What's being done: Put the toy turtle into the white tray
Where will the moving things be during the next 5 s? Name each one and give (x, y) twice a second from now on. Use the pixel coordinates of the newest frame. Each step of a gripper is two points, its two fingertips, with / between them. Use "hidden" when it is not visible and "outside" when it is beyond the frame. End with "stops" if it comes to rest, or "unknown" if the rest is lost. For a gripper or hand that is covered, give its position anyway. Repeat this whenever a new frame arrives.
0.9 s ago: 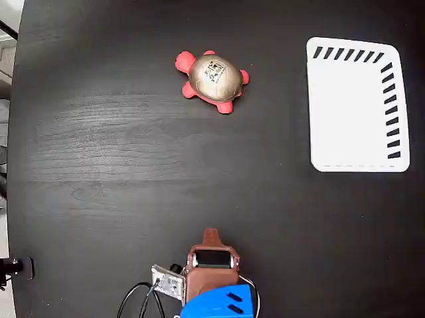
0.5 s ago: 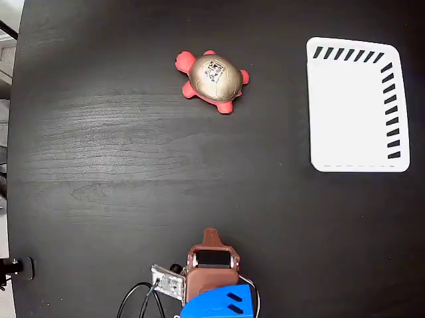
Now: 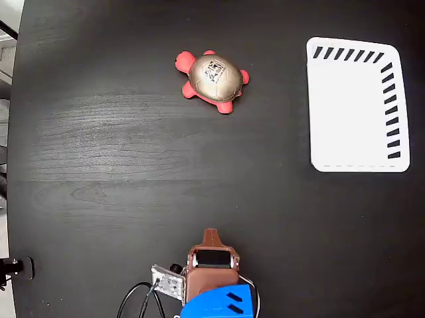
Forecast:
brown robot gripper: (211, 229)/(211, 233) (212, 216)/(212, 220) (213, 178)/(213, 183) (214, 125)/(213, 133) (218, 79)/(211, 109) (220, 62)/(208, 106) (220, 60)/(207, 105) (219, 62)/(208, 102) (219, 63)/(208, 99) (220, 65)/(210, 99) (223, 67)/(213, 102)

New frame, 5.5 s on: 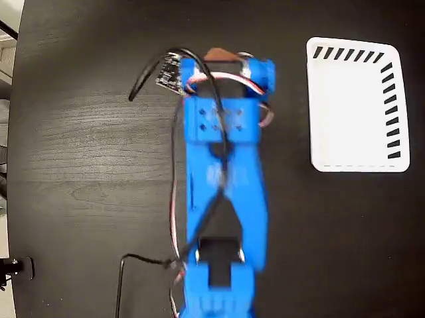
red toy turtle with gold shell: hidden hidden (352, 96) (361, 93) (356, 94) (361, 93) (353, 98) stops
brown robot gripper: (226, 69)/(215, 105) (310, 79)/(291, 113) (367, 83)/(343, 116) (375, 81)/(352, 112) (371, 82)/(348, 112) (387, 78)/(349, 114) (395, 86)/(349, 117) (382, 73)/(352, 115) (310, 127)/(294, 154) (234, 186)/(231, 195) (217, 223)/(217, 227)

